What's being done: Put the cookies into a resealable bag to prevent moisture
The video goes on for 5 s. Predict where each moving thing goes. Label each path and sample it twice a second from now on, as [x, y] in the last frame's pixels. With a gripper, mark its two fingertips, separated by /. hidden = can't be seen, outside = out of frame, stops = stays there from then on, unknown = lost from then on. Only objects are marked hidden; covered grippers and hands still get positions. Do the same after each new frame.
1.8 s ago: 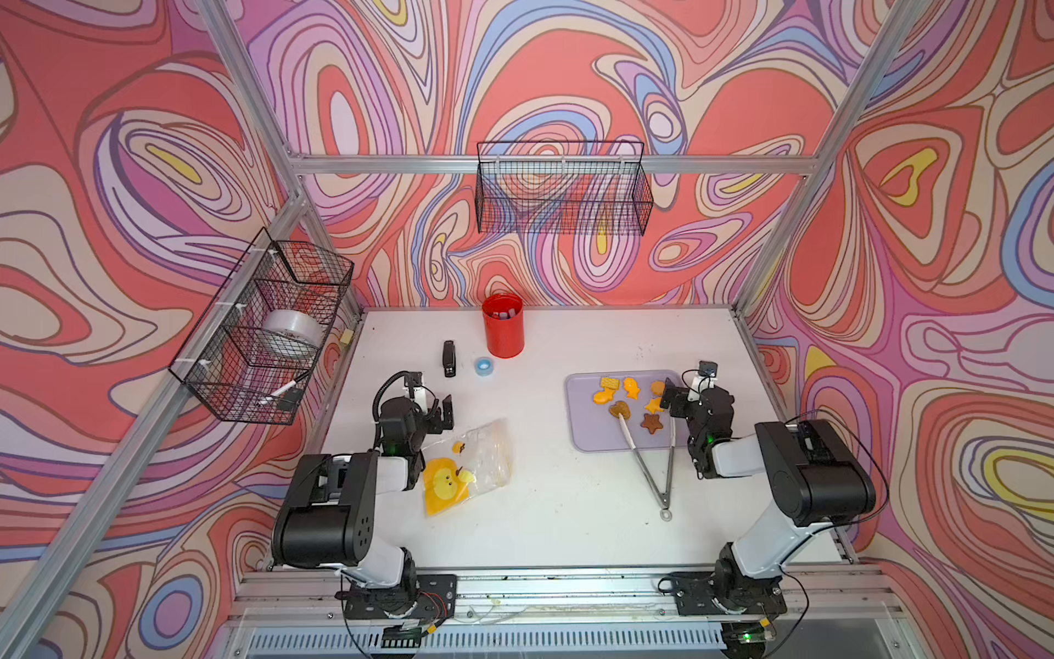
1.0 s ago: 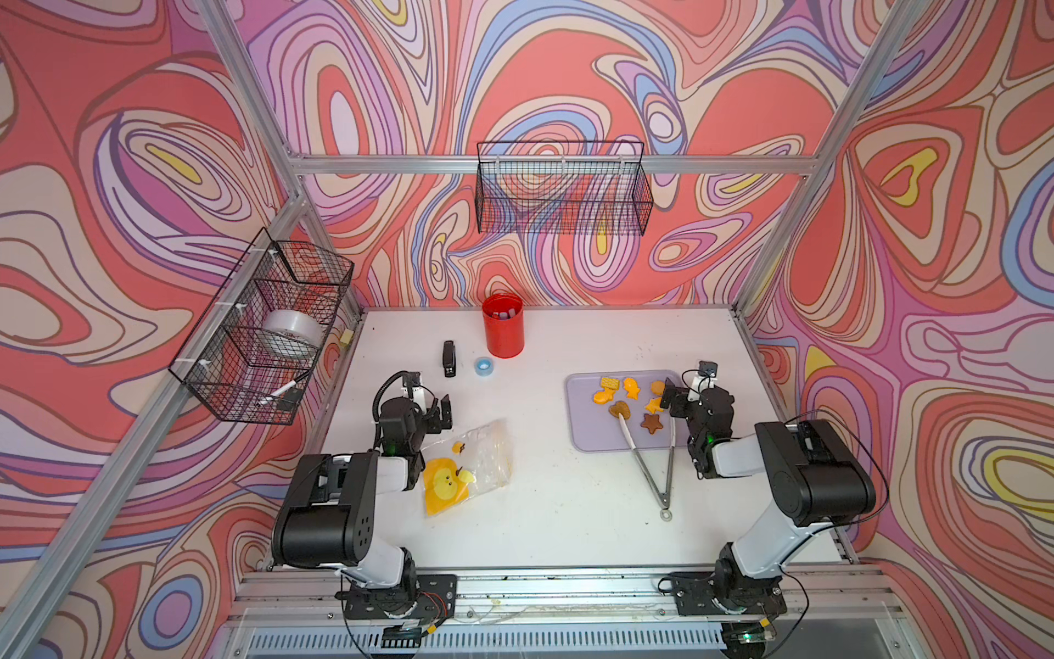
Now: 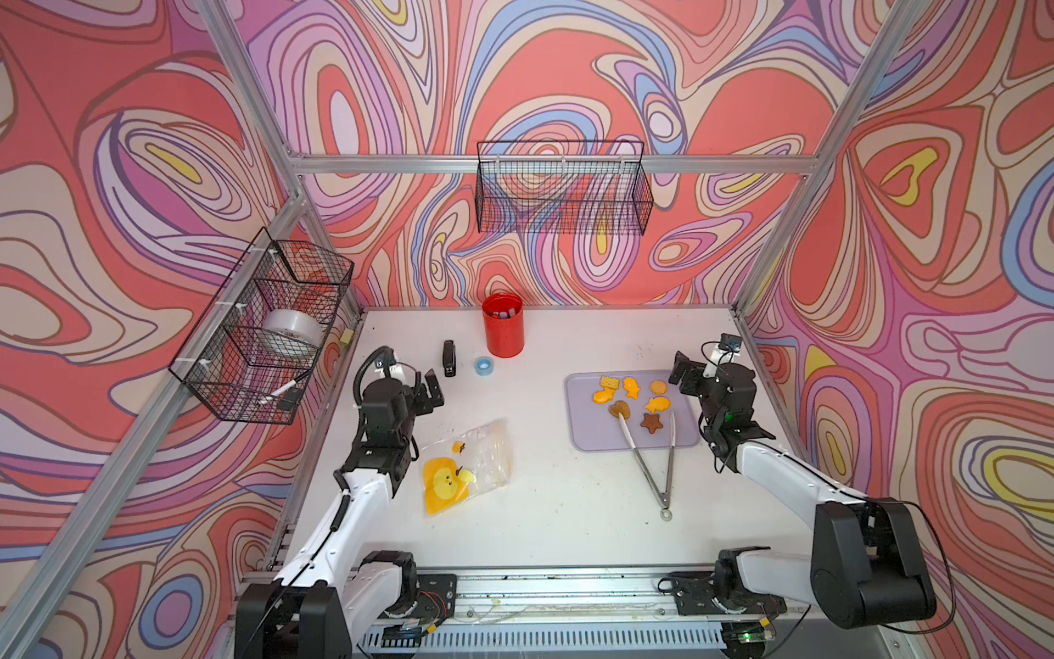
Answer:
clear resealable bag with yellow print: [466, 466] [466, 466] [466, 466] [466, 466] [470, 466] [482, 460] [485, 457] [492, 451] [498, 444] [501, 441] [506, 440]
metal tongs with white tips: [655, 463] [655, 463] [655, 463] [655, 463] [655, 463] [654, 463] [651, 456] [655, 438] [665, 423] [677, 426] [674, 429]
robot's left gripper: [391, 381]/[434, 372] [490, 426]/[532, 429] [482, 469]/[515, 469] [481, 454]/[504, 454] [496, 454]/[496, 454] [503, 441]/[504, 441] [506, 439]/[507, 439] [513, 429]/[514, 429] [517, 426]/[517, 426] stops
robot's right gripper: [678, 354]/[718, 362] [671, 380]/[711, 392] [659, 389]/[699, 398] [655, 391]/[695, 399] [652, 407]/[693, 415] [644, 467]/[686, 477] [642, 466]/[667, 473] [651, 443]/[672, 446] [657, 431]/[678, 430] [670, 439]/[693, 438] [668, 441]/[691, 440]

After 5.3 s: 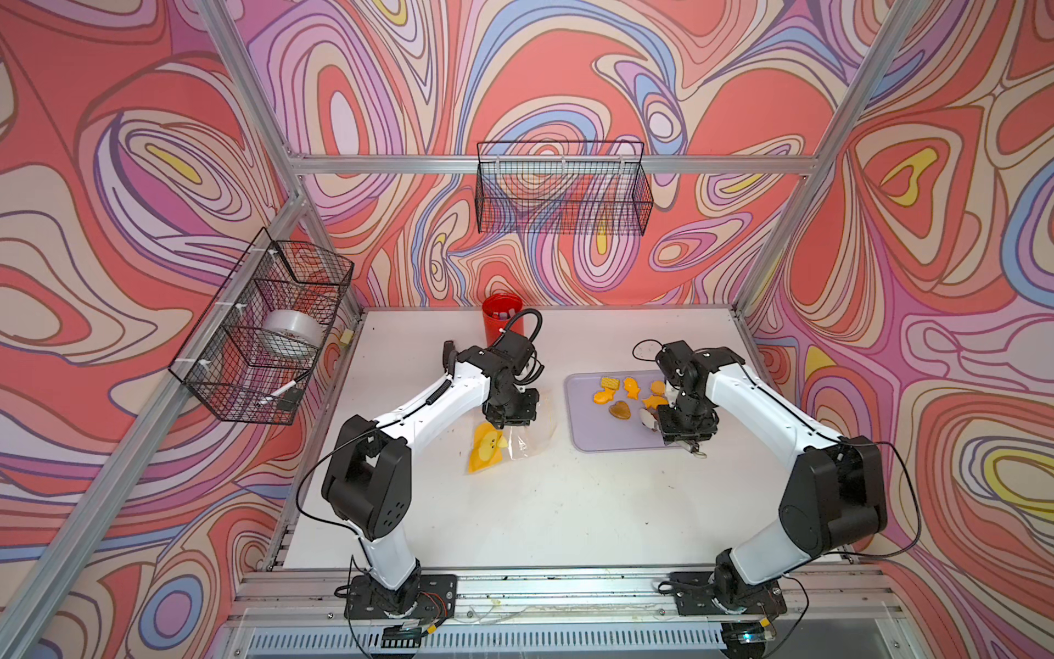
clear resealable bag with yellow print: [511, 440] [518, 439] [533, 436] [541, 431] [538, 430] [534, 437] [536, 433] [531, 431] [523, 429] stops
metal tongs with white tips: [674, 430] [671, 425] [651, 414] [619, 415] [616, 422] [613, 422] [613, 422] [618, 414] [635, 410] [641, 416] [640, 422]
brown star cookie: [651, 418] [646, 411] [619, 388] [577, 394] [572, 402] [570, 405] [570, 405] [545, 416] [525, 418] stops
robot's left gripper: [528, 423]/[528, 423] [538, 424]/[539, 424] [555, 420]/[556, 420] [563, 415]/[563, 415] [561, 414]/[561, 414] [563, 417]/[564, 417] [562, 416]/[563, 416] [562, 414]/[563, 414] [545, 411]/[545, 411] stops
robot's right gripper: [666, 443]/[687, 442] [670, 436]/[687, 436] [645, 422]/[658, 423] [616, 428]/[627, 429] [616, 435]/[627, 435] [610, 434]/[622, 435] [609, 433]/[623, 434] [610, 431]/[622, 432] [639, 417]/[656, 415] [637, 428]/[660, 422] [639, 438]/[655, 434]

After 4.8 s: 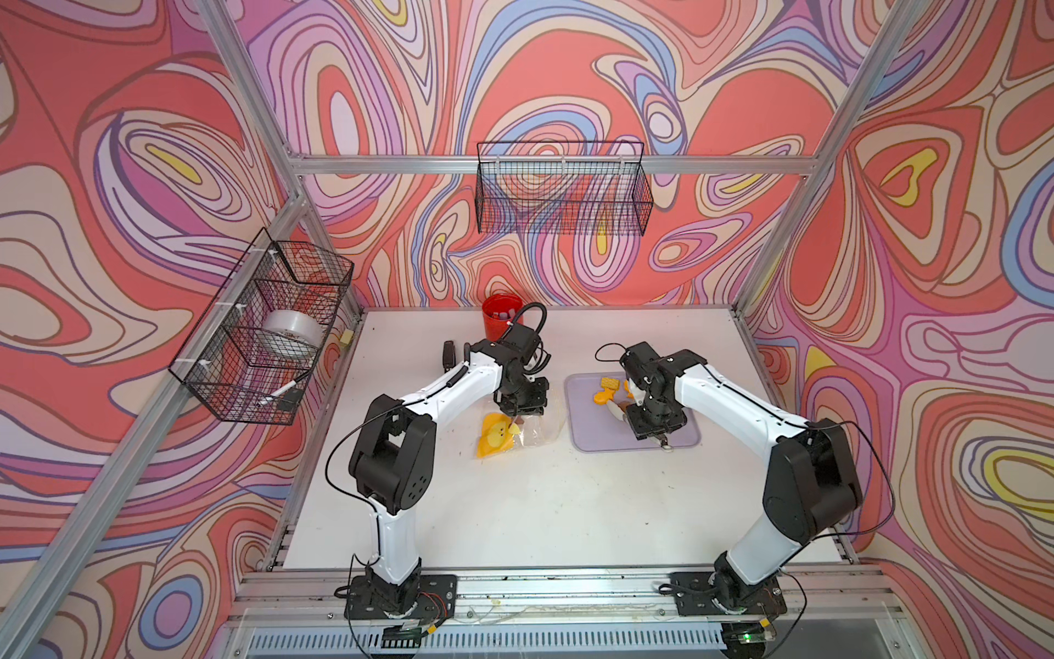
metal tongs with white tips: [639, 422] [640, 421] [636, 417] [629, 424] [621, 436] [623, 435] [612, 427] [597, 425] [611, 415] [622, 414] [624, 412]
brown heart cookie: [619, 410] [618, 414] [598, 425] [598, 425] [596, 423] [597, 421] [579, 407] [556, 415] [537, 430] stops
robot's right gripper: [638, 436]/[657, 431] [642, 433]/[657, 430] [632, 427]/[648, 424] [625, 439]/[645, 433] [619, 454]/[639, 443] [622, 456]/[637, 447] [613, 432]/[627, 425] [594, 440]/[609, 433] [611, 427]/[630, 421] stops

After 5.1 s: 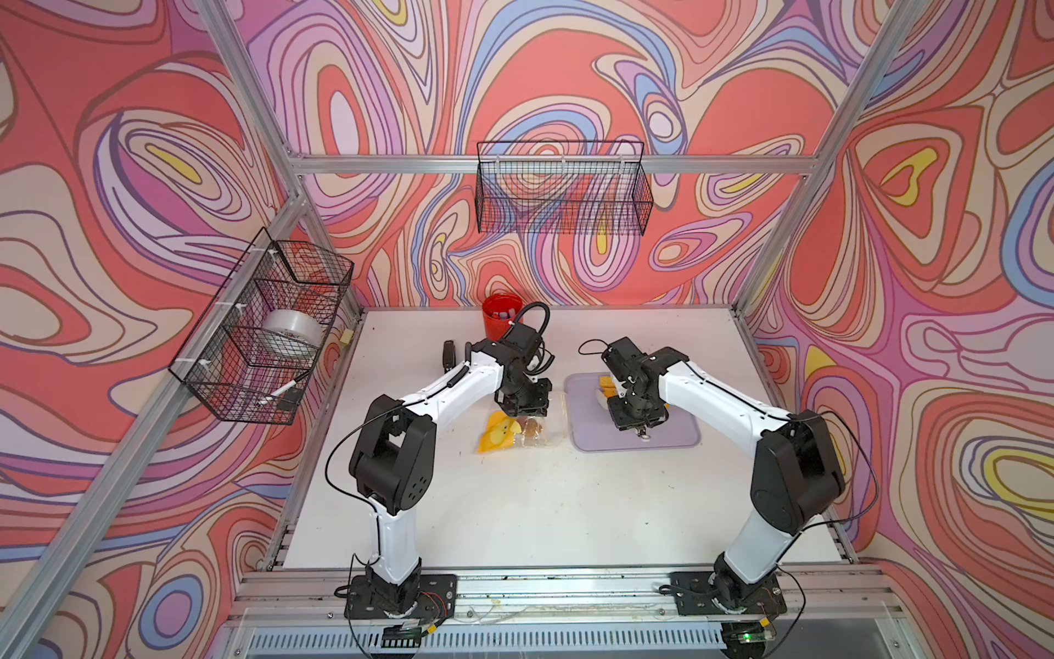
metal tongs with white tips: [624, 412] [629, 410] [604, 430] [605, 425] [652, 405] [667, 410] stops
orange fish-shaped cookie: [608, 392] [601, 387] [567, 412] [556, 431] stops
robot's right gripper: [620, 425]/[636, 421] [626, 421]/[642, 417] [602, 443]/[616, 438] [594, 441]/[610, 436] [648, 417]/[669, 414] [661, 425]/[683, 421] [662, 434]/[681, 433] [659, 418]/[675, 418] [665, 427]/[686, 425] [658, 435]/[677, 433] [664, 426]/[677, 425]

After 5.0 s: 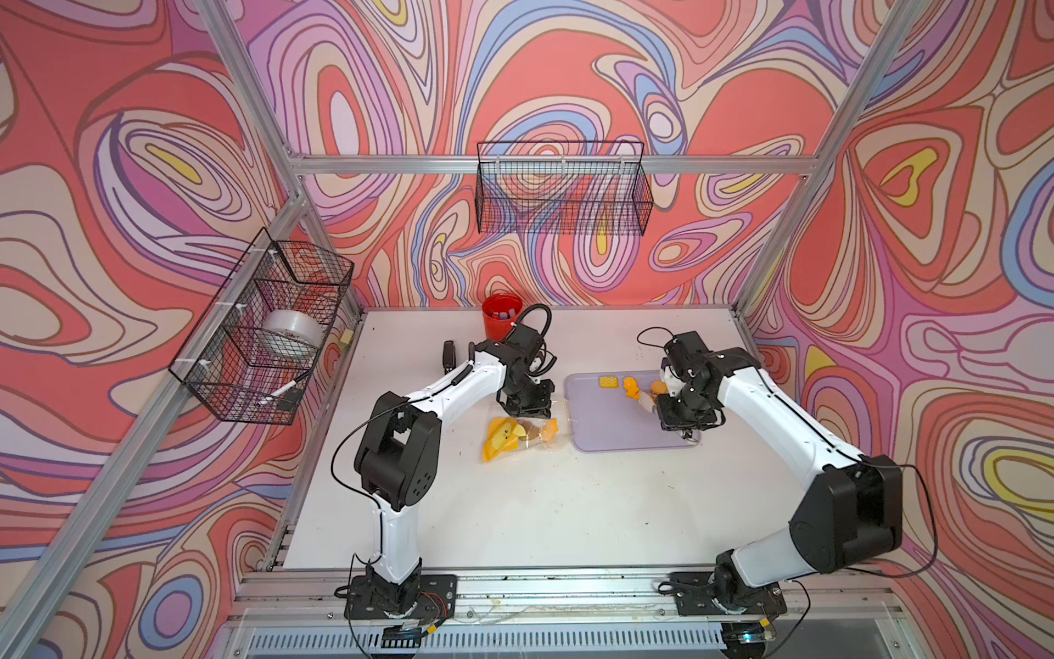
metal tongs with white tips: [667, 415] [619, 419] [595, 431] [600, 425] [634, 405] [643, 398] [647, 402] [651, 395] [604, 428] [580, 427] [593, 422]
orange fish-shaped cookie: [644, 397] [579, 400] [554, 418] [547, 426] [547, 425] [547, 425] [547, 425] [547, 425] [543, 425] stops
orange fish-shaped cookie: [631, 389] hidden [631, 389] hidden [631, 389] [631, 389] [634, 384] [624, 372] [568, 422] [548, 425] [547, 420]
robot's right gripper: [664, 426]/[677, 425] [623, 427]/[633, 425] [596, 439]/[606, 438] [587, 441]/[601, 439] [635, 413]/[653, 409] [641, 409]/[660, 404] [644, 415]/[659, 412] [646, 406]/[659, 404] [603, 440]/[614, 438] [579, 437]/[591, 435] [593, 435]/[608, 431]

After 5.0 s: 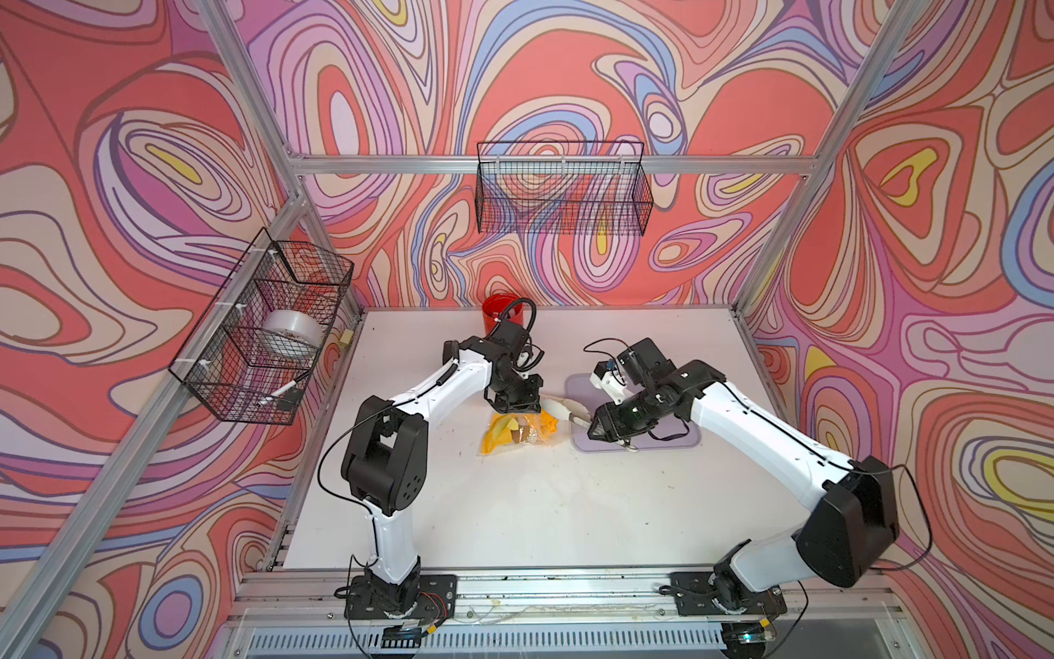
metal tongs with white tips: [591, 423] [624, 397] [624, 393] [624, 398] [619, 394] [621, 397] [627, 392] [599, 427] [586, 429] [579, 430] [590, 426]
orange rectangular cookie: hidden [609, 382] [609, 382] [609, 378] [602, 381] [603, 379] [604, 372] [562, 414] [551, 418] [546, 421] [549, 427]
robot's right gripper: [590, 435]/[606, 431] [629, 406]/[649, 402] [622, 404]/[642, 398] [622, 410]/[640, 405] [616, 407]/[634, 400] [620, 409]/[634, 403] [628, 403]/[641, 398] [604, 438]/[615, 432] [587, 443]/[598, 437] stops

